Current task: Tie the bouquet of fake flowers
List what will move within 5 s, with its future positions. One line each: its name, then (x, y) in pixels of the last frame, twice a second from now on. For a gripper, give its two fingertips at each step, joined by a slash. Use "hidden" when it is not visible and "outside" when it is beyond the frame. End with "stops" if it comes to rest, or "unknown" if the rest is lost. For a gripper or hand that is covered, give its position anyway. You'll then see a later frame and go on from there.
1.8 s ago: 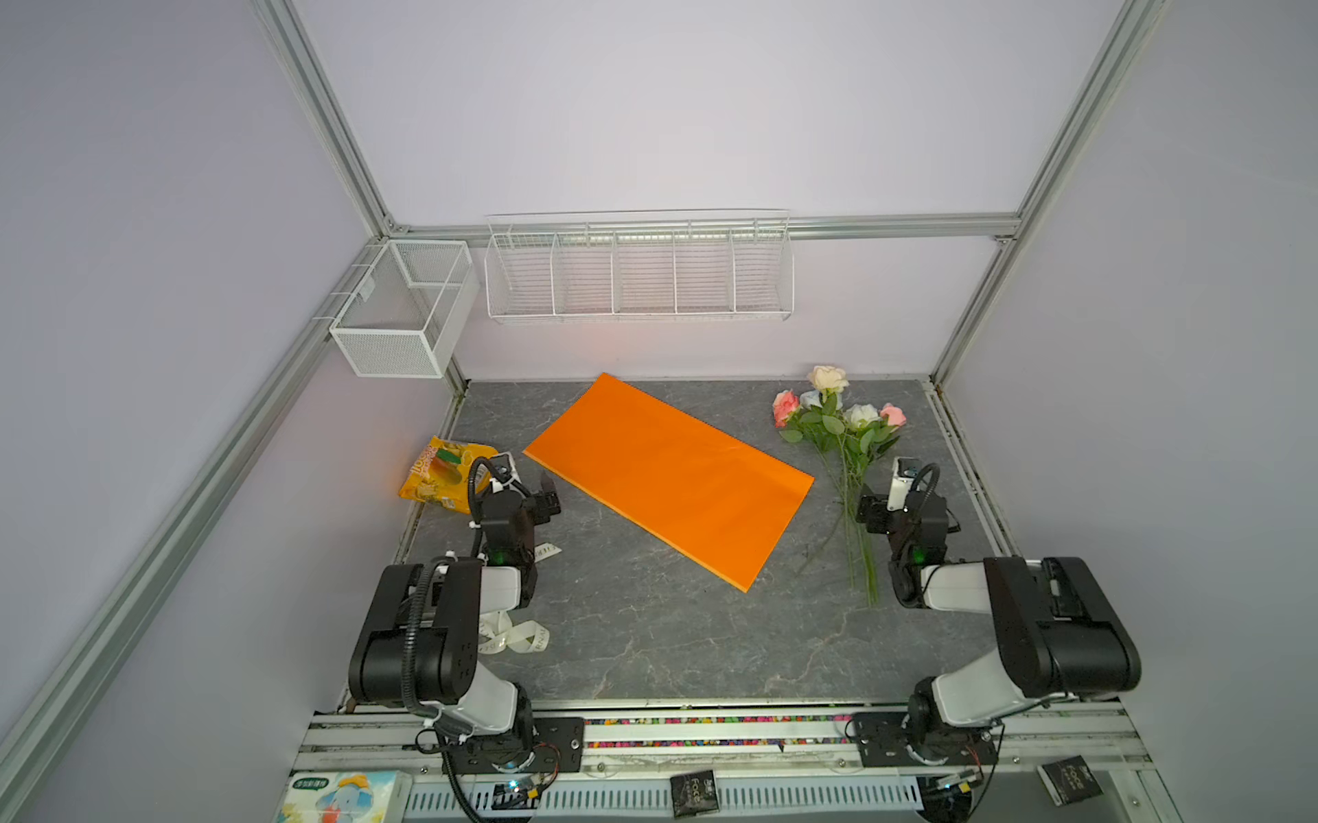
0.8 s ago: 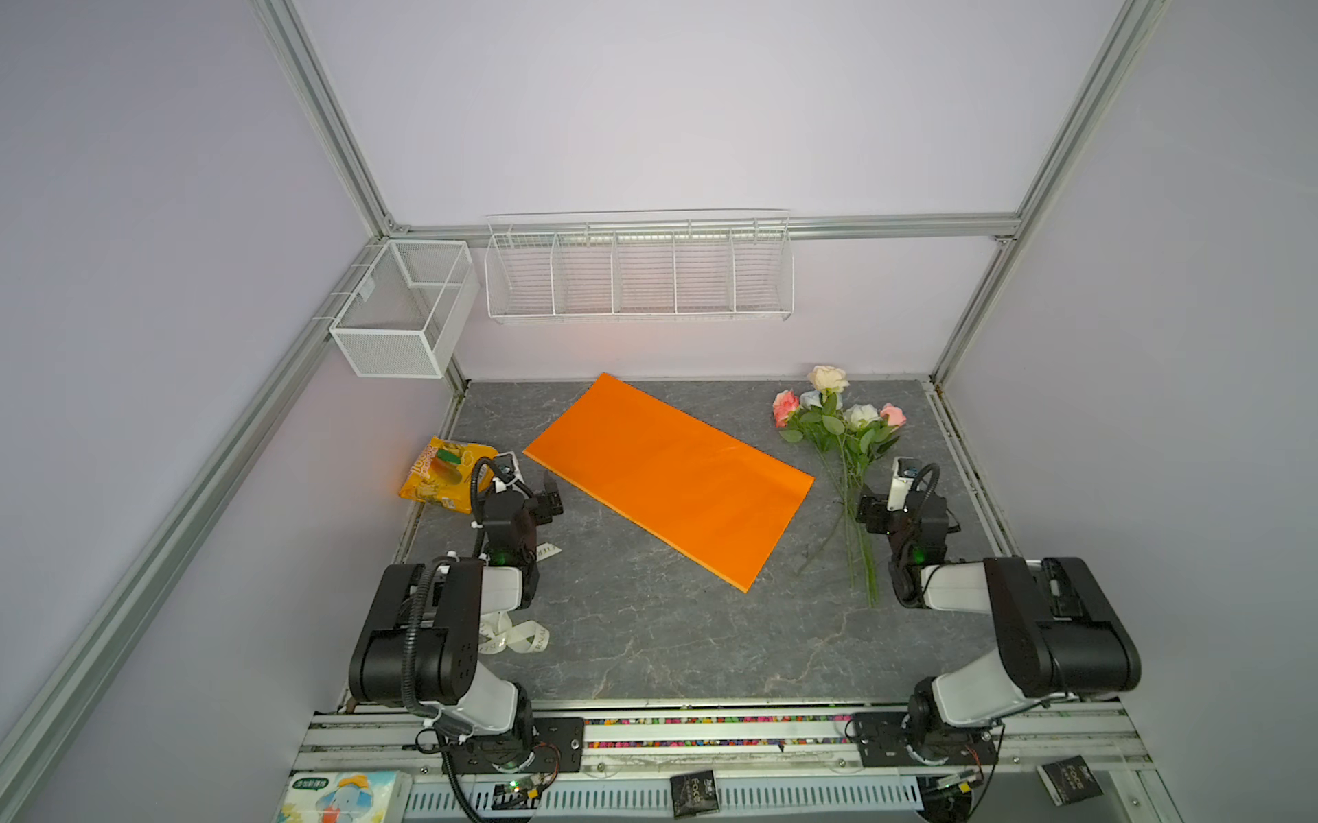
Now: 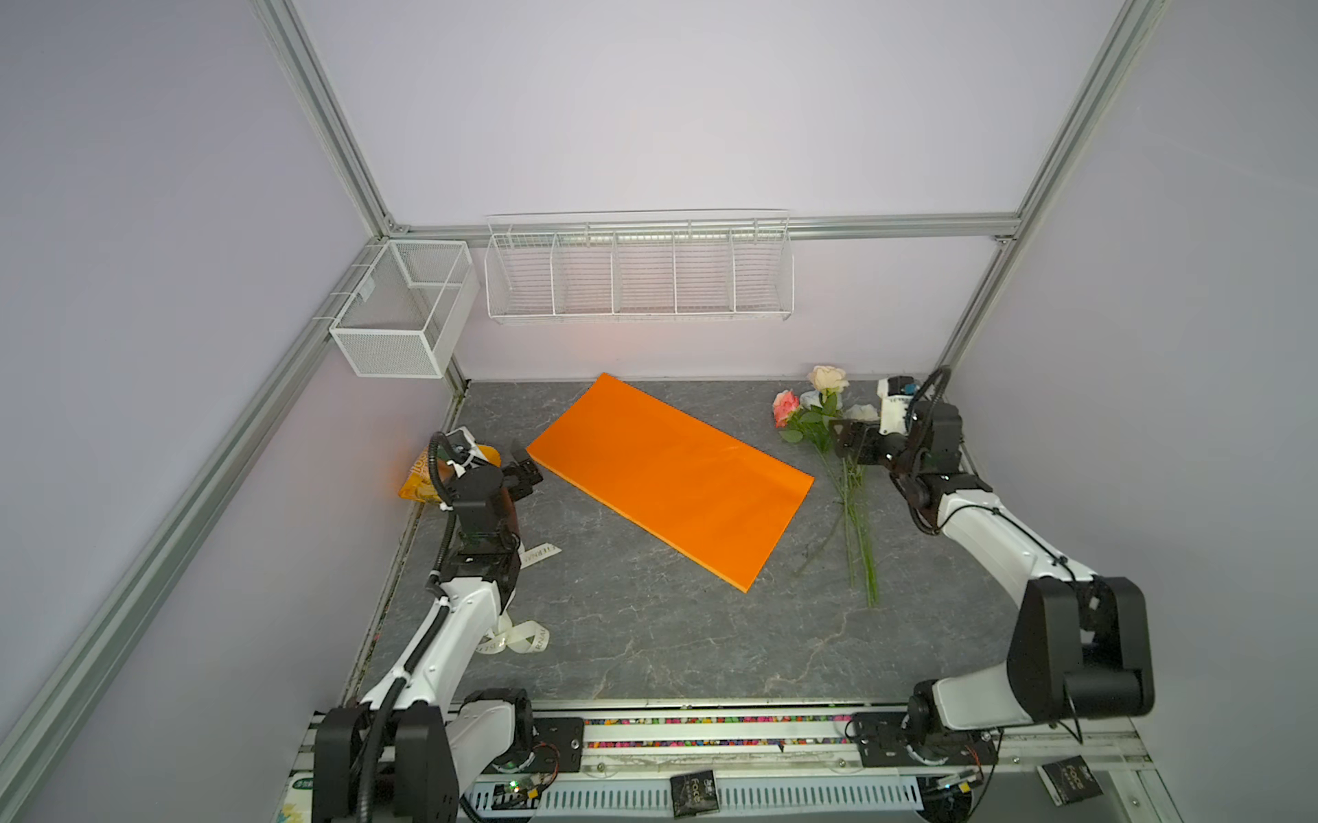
orange wrapping paper: (669, 477) (669, 482) (669, 487) (667, 493) (664, 500) stops
left gripper: (529, 459)/(542, 479) (546, 483)/(558, 505) (563, 507)/(575, 530) (560, 518)/(573, 540) (553, 524)/(565, 546) (546, 531)/(558, 551) (548, 531)/(560, 551) (601, 545)/(613, 560) (628, 584)/(632, 596) (636, 594)/(638, 605) (638, 596)/(638, 605)
right gripper: (840, 426)/(838, 451) (789, 463)/(787, 481) (737, 501)/(735, 512) (708, 549)/(710, 559) (685, 601)/(691, 610) (661, 652)/(671, 660) (657, 644)/(667, 652) (662, 629)/(674, 639) (662, 624)/(675, 636) stops

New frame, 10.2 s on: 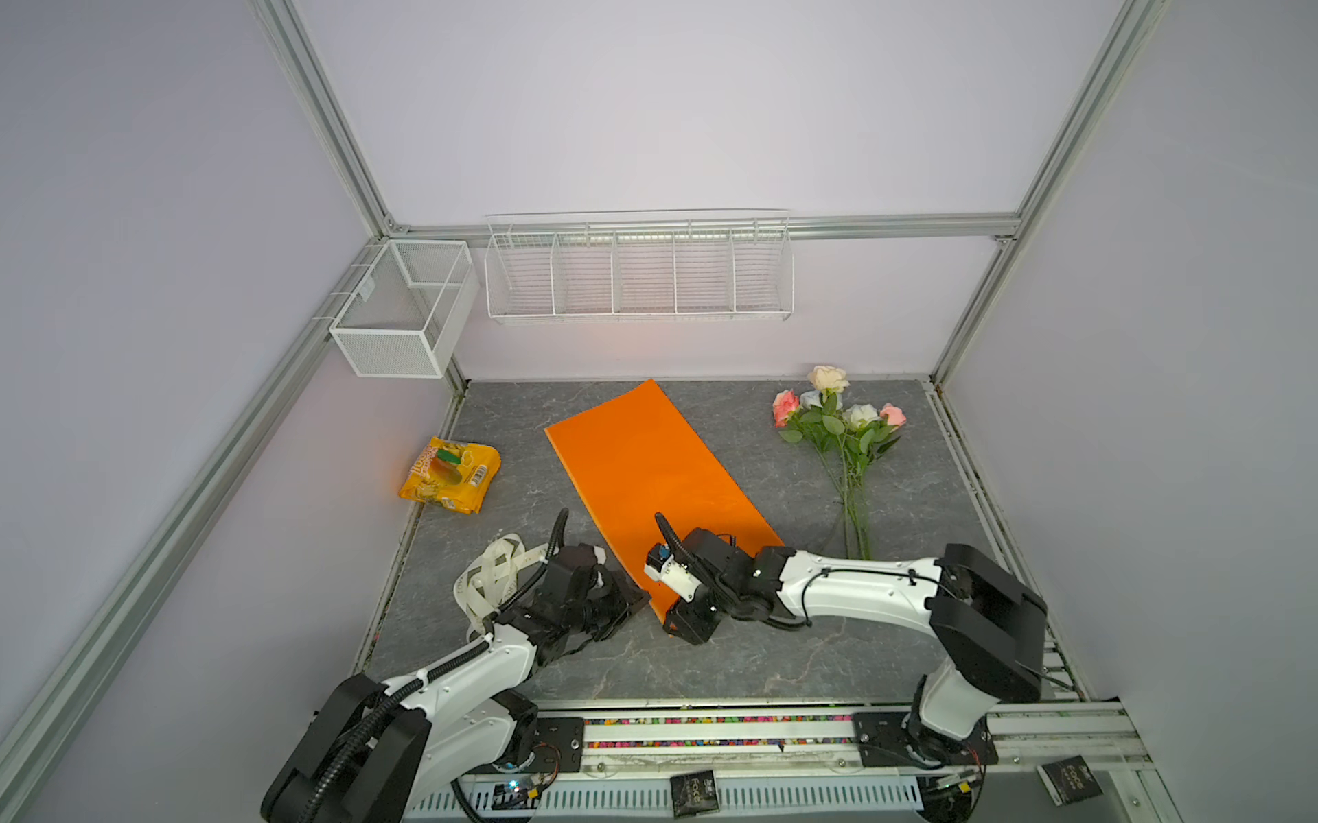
orange wrapping paper: (665, 500) (665, 500) (665, 500) (669, 504) (690, 494) (701, 492) (687, 508) (673, 520) (672, 519) (671, 518) (669, 500)
left gripper: (647, 593)/(645, 601) (647, 593)/(645, 601) (647, 593)/(645, 601) (637, 573)/(636, 584) (651, 531)/(649, 545) (665, 525)/(661, 538) (653, 554)/(648, 567) (640, 566)/(634, 579) (640, 542)/(634, 554) (640, 518)/(634, 529) (647, 500)/(640, 510)
right gripper: (665, 625)/(680, 636) (672, 618)/(684, 628) (679, 610)/(688, 620) (739, 538)/(744, 547) (822, 484)/(825, 493) (853, 471)/(853, 480) (839, 466)/(842, 475) (807, 471)/(813, 479) (761, 481)/(767, 490) (715, 492)/(721, 500) (717, 477)/(723, 486)

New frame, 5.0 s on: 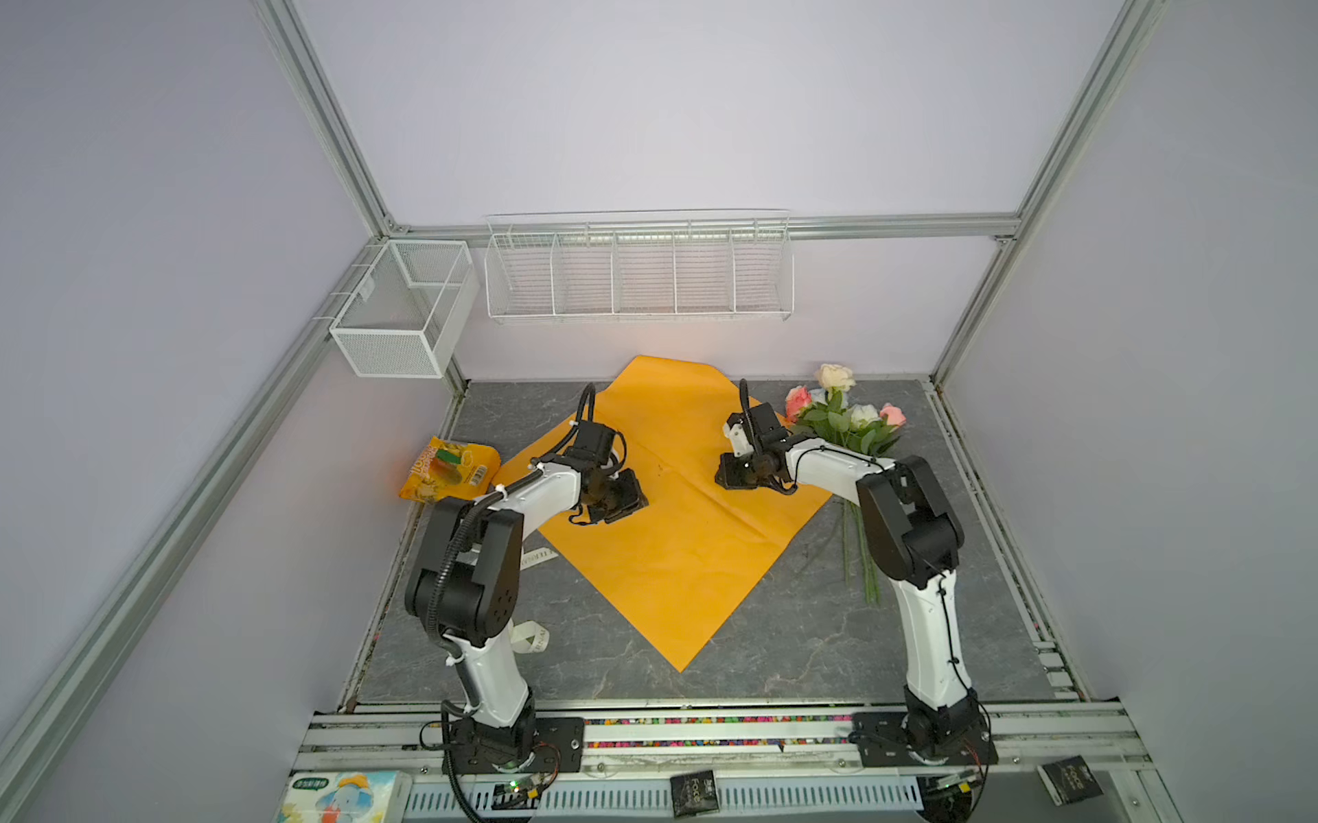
orange wrapping paper: (669, 500) (665, 508) (667, 516) (664, 521) (665, 524) (677, 525) (692, 525) stops
cream rose: (842, 459) (842, 459) (842, 459) (842, 459) (848, 460) (869, 463) (890, 467) (891, 467) (898, 456) (809, 451) (702, 455)
white rose: (859, 475) (859, 475) (859, 475) (859, 475) (866, 476) (887, 480) (909, 484) stops
large coral pink rose: (838, 467) (838, 467) (838, 467) (838, 467) (846, 467) (869, 470) (890, 475) stops
pale blue rose: (846, 467) (846, 467) (846, 467) (846, 467) (855, 467) (878, 470) (900, 475) stops
small light pink rose: (865, 471) (865, 471) (865, 471) (865, 471) (874, 473) (898, 478) (921, 481) stops
left gripper: (647, 500)/(640, 510) (647, 514)/(640, 525) (651, 527)/(645, 537) (642, 533)/(636, 543) (646, 538)/(639, 548) (666, 542)/(660, 552) (687, 544)/(680, 554) (689, 545)/(683, 555) (681, 535)/(675, 547) (631, 525)/(625, 539) (595, 530)/(589, 545)
right gripper: (717, 477)/(723, 486) (729, 479)/(737, 490) (863, 486)/(873, 498) (847, 480)/(857, 491) (846, 472)/(858, 481) (867, 467)/(880, 477) (888, 470)/(901, 482) (885, 477)/(897, 487) (887, 472)/(896, 480) (803, 473)/(809, 479) (698, 476)/(704, 483)

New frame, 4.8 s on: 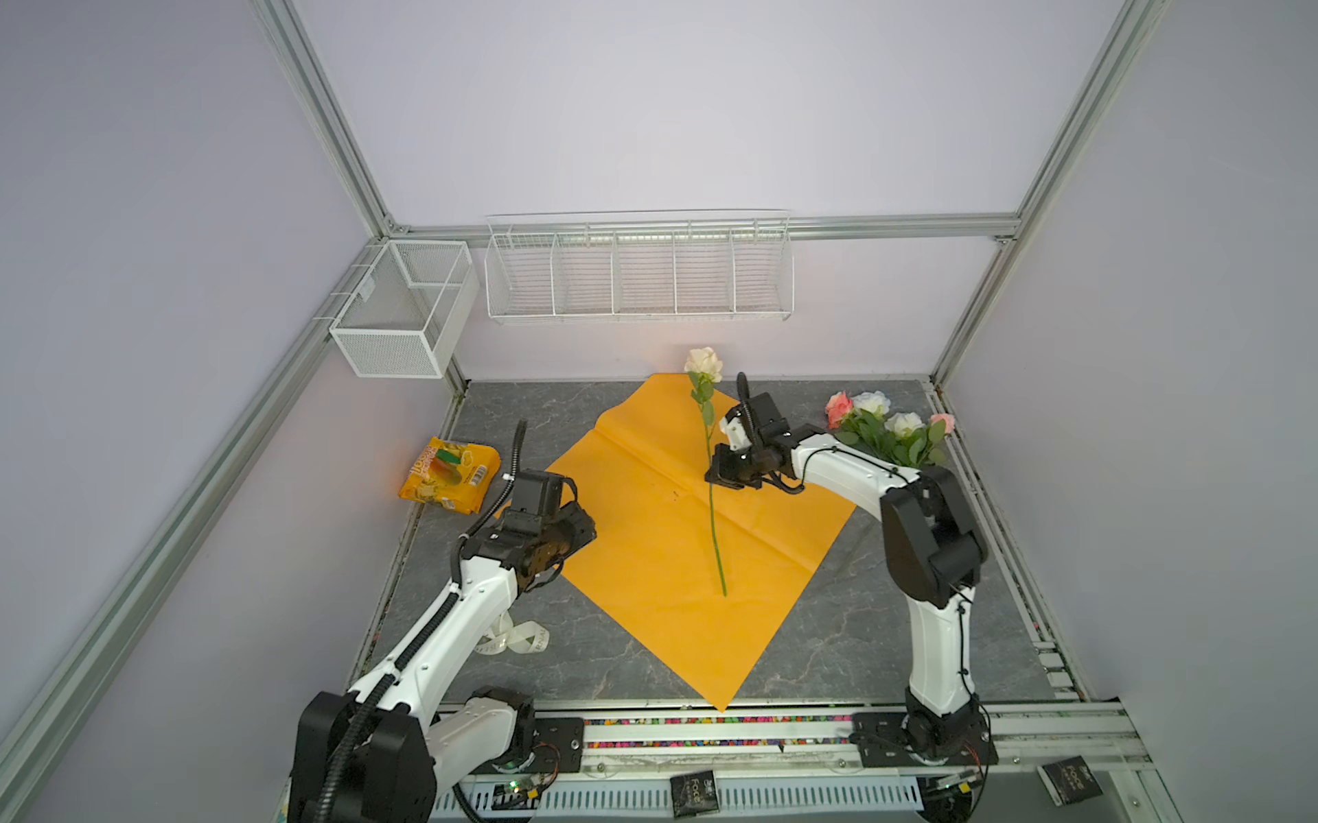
cream rose: (711, 453) (684, 461) (665, 467) stops
white rose: (912, 486) (912, 486) (912, 486) (912, 486) (912, 486) (912, 486) (912, 485) (910, 484) (903, 482) (821, 465) (740, 448)
left gripper: (595, 529)/(589, 543) (595, 534)/(589, 549) (606, 536)/(599, 552) (645, 530)/(637, 545) (684, 525)/(676, 538) (706, 525)/(698, 537) (708, 527)/(700, 539) (708, 527)/(700, 539) (706, 526)/(698, 539) (665, 520)/(660, 537) (625, 514)/(622, 534)
right gripper: (706, 475)/(713, 481) (681, 478)/(688, 485) (686, 478)/(692, 487) (770, 474)/(778, 484) (855, 469)/(864, 481) (903, 469)/(913, 480) (907, 469)/(917, 479) (910, 465)/(918, 474) (907, 459)/(913, 468) (828, 437)/(834, 445) (749, 415)/(755, 423)

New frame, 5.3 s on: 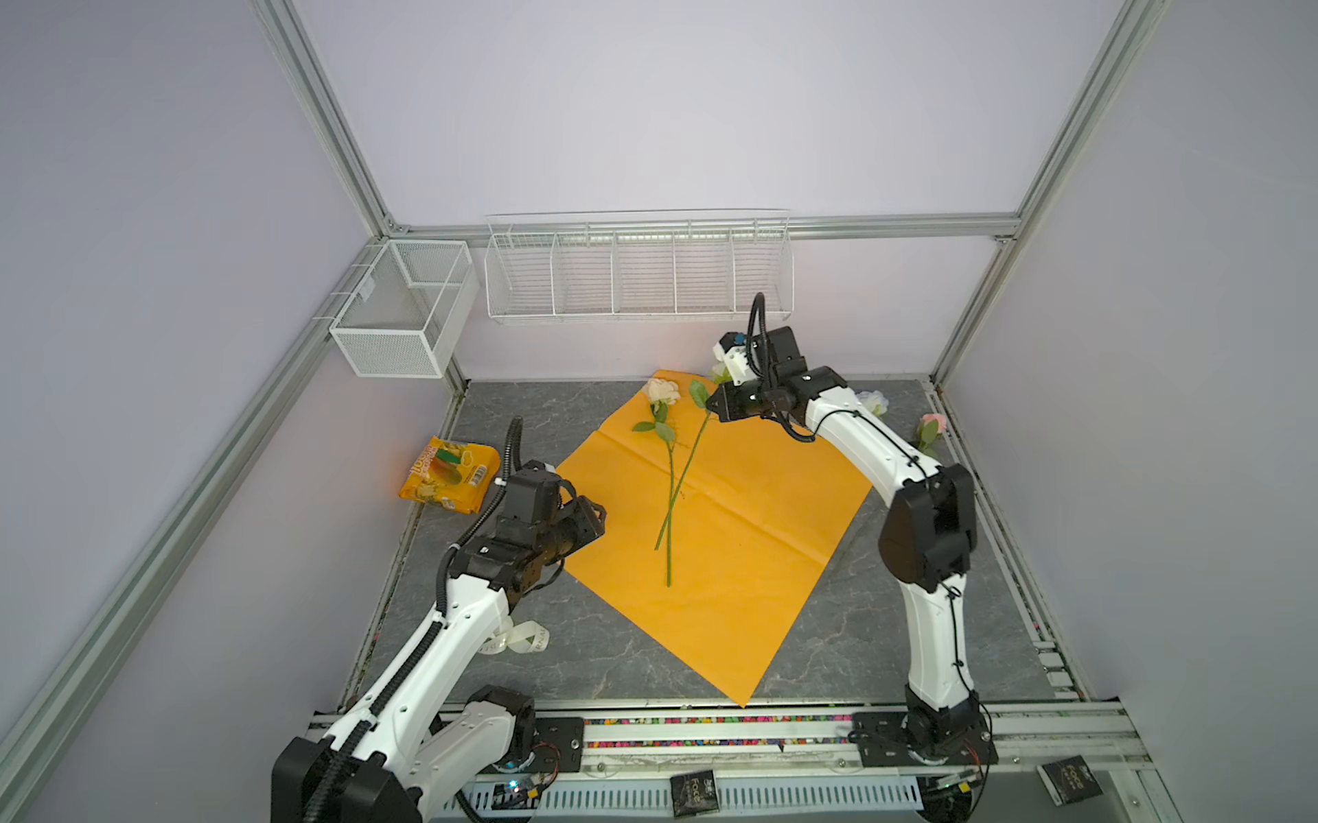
white rose: (696, 438) (700, 448) (704, 457) (706, 463) (705, 463) (697, 453) (688, 451) (686, 463) stops
left gripper: (603, 510)/(601, 533) (607, 516)/(604, 538) (610, 521)/(606, 542) (616, 525)/(611, 545) (624, 529)/(618, 545) (626, 529)/(620, 545) (646, 518)/(641, 534) (680, 500)/(675, 516) (793, 494)/(787, 508) (809, 498)/(803, 512) (809, 498)/(803, 512)
right gripper: (706, 403)/(713, 411) (701, 424)/(708, 434) (695, 444)/(703, 456) (693, 461)/(702, 472) (691, 465)/(700, 474) (691, 447)/(697, 455) (717, 433)/(723, 443) (770, 420)/(774, 434) (894, 467)/(906, 479) stops

